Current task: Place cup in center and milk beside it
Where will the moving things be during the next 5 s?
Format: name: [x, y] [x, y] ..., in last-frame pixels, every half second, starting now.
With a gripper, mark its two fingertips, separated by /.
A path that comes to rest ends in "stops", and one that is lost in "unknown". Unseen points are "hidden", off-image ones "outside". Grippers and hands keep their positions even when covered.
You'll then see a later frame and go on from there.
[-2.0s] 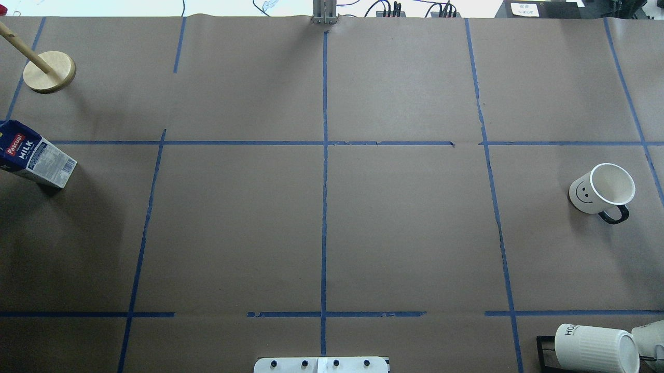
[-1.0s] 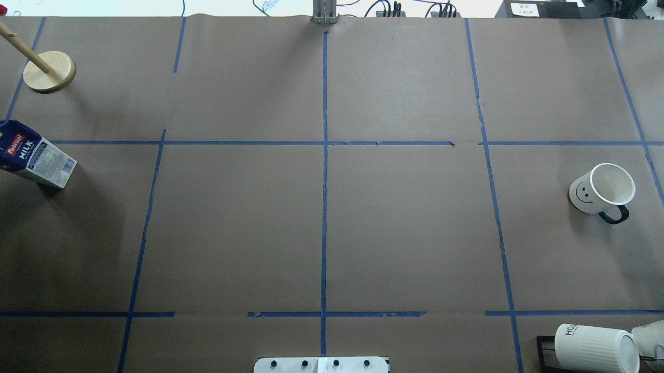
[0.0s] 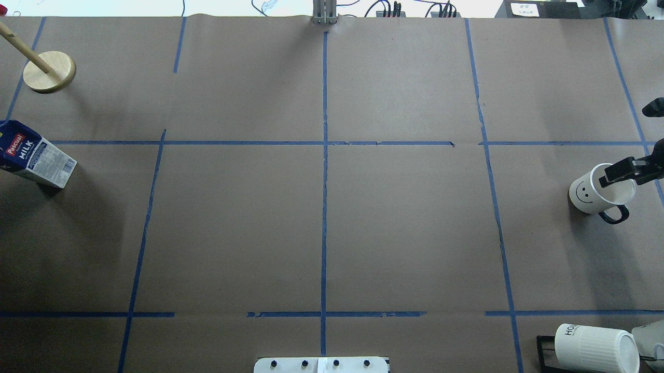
white mug with black handle: [602, 191] [602, 191] [602, 191] [602, 191] [593, 191] [561, 188] [449, 169] [343, 150] [315, 158] [315, 166] [315, 167]
robot's left gripper: outside outside outside outside outside outside outside outside outside outside outside/[7, 124]
robot's right gripper: [605, 183]/[639, 180] [600, 187]/[634, 185] [605, 177]/[639, 176] [613, 179]/[646, 179] [614, 185]/[631, 185] [581, 182]/[583, 182] [438, 161]/[441, 162] [347, 150]/[349, 151] [332, 162]/[336, 163] [346, 124]/[378, 135] [425, 111]/[462, 123]

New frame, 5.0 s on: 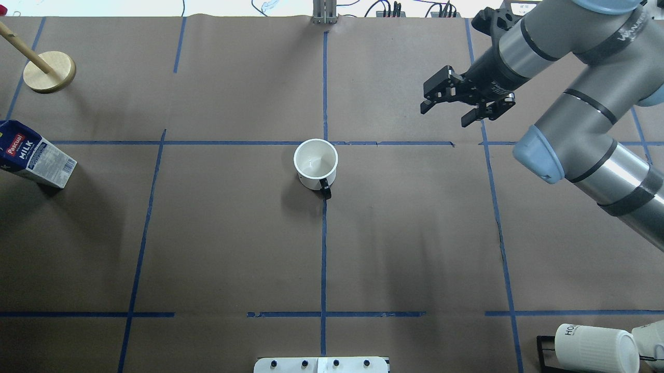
blue and white milk carton: [35, 154] [35, 154] [35, 154] [35, 154] [44, 152] [110, 119] [184, 120] [246, 127] [258, 139] [270, 151] [275, 150]
robot's left gripper: outside/[5, 122] outside/[8, 132] outside/[22, 142] outside/[33, 148] [22, 136]/[39, 139] [112, 108]/[129, 105] [215, 110]/[232, 106] [251, 124]/[268, 120] [254, 132]/[272, 128] [261, 139]/[278, 135] [256, 139]/[288, 132]
robot's right gripper: [422, 111]/[460, 123] [428, 117]/[465, 128] [425, 122]/[462, 133] [421, 127]/[459, 137] [417, 132]/[454, 141] [428, 140]/[466, 149] [434, 144]/[472, 152] stops

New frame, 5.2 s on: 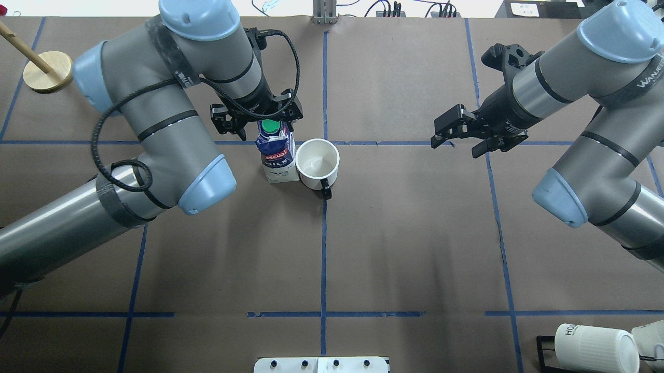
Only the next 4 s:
robot's left gripper: [250, 135]/[293, 126] [217, 109]/[265, 101] [111, 72]/[162, 69] outside/[26, 66] outside outside outside outside outside
robot's right gripper: [433, 144]/[471, 153] [435, 143]/[473, 152] [494, 119]/[531, 130] [571, 91]/[605, 103] [630, 97]/[663, 102] outside outside outside outside

